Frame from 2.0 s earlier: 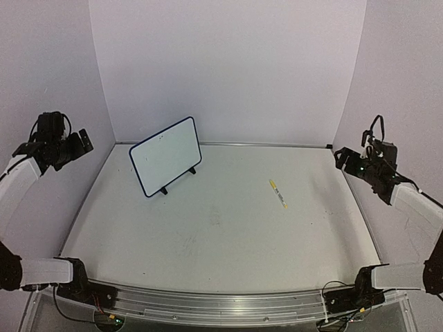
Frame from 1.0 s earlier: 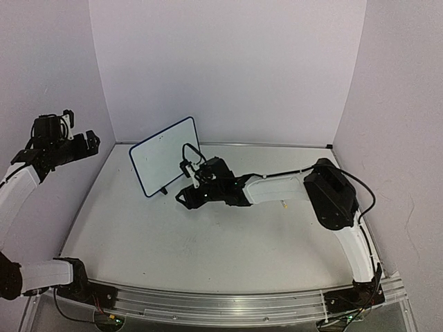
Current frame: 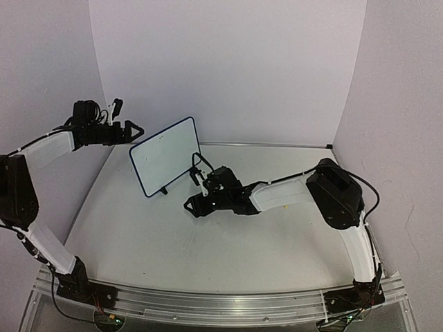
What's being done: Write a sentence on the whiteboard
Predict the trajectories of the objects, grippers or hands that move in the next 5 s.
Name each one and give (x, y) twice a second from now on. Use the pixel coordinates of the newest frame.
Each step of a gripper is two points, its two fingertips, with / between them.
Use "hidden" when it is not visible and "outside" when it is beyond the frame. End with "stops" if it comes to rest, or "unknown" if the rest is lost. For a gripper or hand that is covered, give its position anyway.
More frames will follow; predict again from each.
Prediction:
blue-framed whiteboard on stand: (167, 156) (167, 156) (166, 157) (171, 161) (179, 168) (188, 174) (188, 174) (188, 174) (189, 175) (195, 179) (203, 186)
left gripper: (144, 132)/(134, 131) (162, 138)/(153, 134) (160, 142)/(155, 138) (164, 147)/(160, 143) (174, 154)/(170, 150) (183, 158)/(177, 154) (170, 124)/(160, 122) (142, 118)/(133, 118) (140, 120)/(130, 119) (137, 123)/(127, 122) (135, 129)/(126, 128)
right gripper: (184, 206)/(195, 199) (194, 204)/(205, 197) (199, 204)/(210, 198) (202, 202)/(213, 196) (207, 199)/(218, 193) (211, 196)/(222, 191) (214, 200)/(223, 194) (215, 198)/(221, 194) (217, 196)/(220, 195) (223, 201)/(227, 200) (234, 206)/(239, 203)

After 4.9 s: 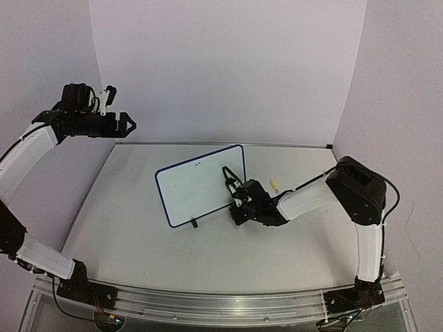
white marker pen: (279, 195) (279, 195) (279, 195) (279, 195) (279, 196) (282, 187) (247, 164) (220, 157) (211, 161) stops
yellow marker cap: (272, 183) hidden (272, 183) (273, 184) (273, 185) (276, 174) (237, 148) (207, 140) (197, 145) stops
left gripper: (136, 126)/(127, 125) (132, 143)/(124, 141) (134, 146)/(125, 145) (138, 148)/(129, 146) (140, 149)/(131, 147) (137, 138)/(127, 138) (175, 131)/(162, 131) (199, 130)/(187, 133) (200, 135)/(192, 138) (199, 142)/(195, 142) (198, 144)/(195, 144)
right gripper: (230, 210)/(234, 207) (252, 193)/(260, 190) (272, 189)/(283, 185) (277, 196)/(287, 192) (279, 201)/(283, 199) (283, 193)/(287, 190) (250, 173)/(253, 171) (223, 166)/(226, 163) (216, 170)/(218, 168) (216, 170)/(219, 168) (213, 166)/(222, 165)

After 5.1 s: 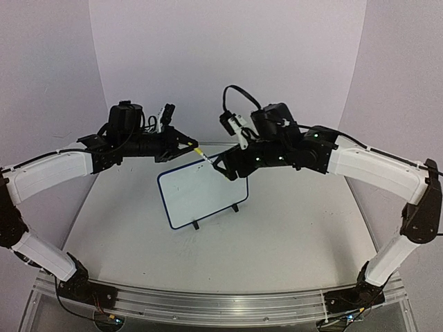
white marker pen: (210, 161) (212, 130) (213, 118) (216, 122) (216, 122) (216, 122) (215, 120) (214, 118) (215, 117) (216, 119) (218, 120)
yellow marker cap: (195, 148) (193, 120) (192, 110) (195, 114) (195, 115) (195, 115) (194, 112) (193, 110) (193, 109) (196, 111) (198, 112)
left gripper: (198, 145)/(195, 144) (194, 116)/(192, 116) (193, 106)/(191, 107) (196, 109)/(194, 111) (196, 110)/(194, 111) (196, 110)/(194, 111) (195, 108)/(193, 109) (194, 105)/(192, 107) (194, 104)/(192, 106) (196, 106)/(194, 107) (199, 107)/(197, 109)
right gripper: (213, 165)/(223, 165) (222, 124)/(233, 127) (216, 115)/(223, 115) (216, 118)/(219, 111) (215, 118)/(217, 112) (215, 118)/(217, 112) (215, 118)/(216, 112) (214, 119)/(216, 113) stops

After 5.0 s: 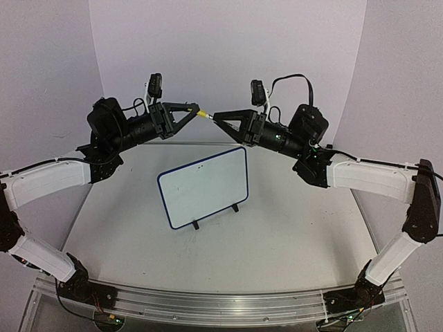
white marker pen: (218, 120) (219, 120) (220, 129) (237, 138) (254, 148) (255, 154) (252, 160) (249, 204) (239, 245) stops
yellow marker cap: (198, 112) (199, 111) (200, 119) (171, 155) (142, 191) (141, 211) (147, 227) (141, 230) stops
left gripper: (199, 107)/(197, 109) (199, 106)/(197, 107) (202, 115)/(200, 116) (173, 152)/(171, 152) (144, 189)/(142, 188) (142, 209)/(142, 208) (148, 226)/(150, 223) (137, 221)/(154, 216) (140, 192)/(148, 187) (148, 182)/(142, 178) (147, 178)/(140, 175)
right gripper: (213, 120)/(214, 116) (213, 120)/(214, 116) (215, 129)/(216, 126) (232, 138)/(232, 135) (248, 147)/(249, 145) (249, 154)/(250, 152) (247, 161)/(248, 158) (249, 165)/(249, 162) (248, 171)/(250, 167) (238, 214)/(243, 210) (237, 246)/(242, 241)

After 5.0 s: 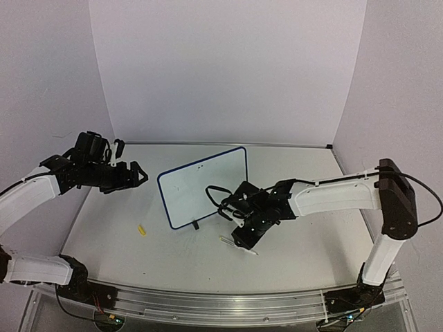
white marker pen: (239, 246) (241, 241) (243, 237) (246, 178) (235, 148) (229, 138) (230, 138) (230, 136) (227, 153) (227, 172) (230, 193)
left gripper: (147, 178)/(141, 176) (146, 170)/(139, 167) (145, 161)/(137, 159) (173, 132)/(159, 132) (213, 147)/(204, 145) (230, 152)/(225, 149) (231, 154)/(228, 152) (231, 155)/(229, 153) (225, 172)/(223, 169) (221, 191)/(221, 187) (219, 210)/(220, 206)
right gripper: (237, 246)/(242, 241) (239, 242)/(243, 238) (241, 239)/(244, 235) (245, 183)/(247, 180) (232, 154)/(233, 151) (225, 143)/(227, 141) (226, 143)/(228, 140) (226, 142)/(228, 140) (227, 145)/(234, 144) (229, 160)/(235, 158) (230, 179)/(232, 176)

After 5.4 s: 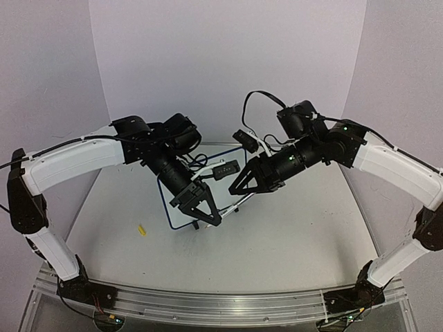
white marker pen: (232, 209) (230, 213) (228, 216) (226, 214) (236, 196) (250, 179) (251, 177) (244, 184) (228, 186) (212, 187) (200, 187)
left gripper: (217, 224)/(219, 220) (215, 227)/(218, 223) (212, 230)/(215, 226) (214, 233)/(217, 225) (204, 199)/(199, 188) (181, 158)/(172, 151) (170, 154)/(162, 150) (169, 170)/(163, 165) (168, 179)/(164, 174) (165, 180)/(163, 176) (163, 181)/(162, 178)
right gripper: (230, 193)/(230, 189) (226, 205)/(225, 201) (224, 213)/(222, 209) (221, 216)/(219, 212) (233, 197)/(233, 194) (246, 178)/(247, 175) (248, 177)/(248, 174) (242, 183)/(243, 181) (227, 186)/(228, 183) (210, 186)/(211, 184) (197, 187)/(198, 184)

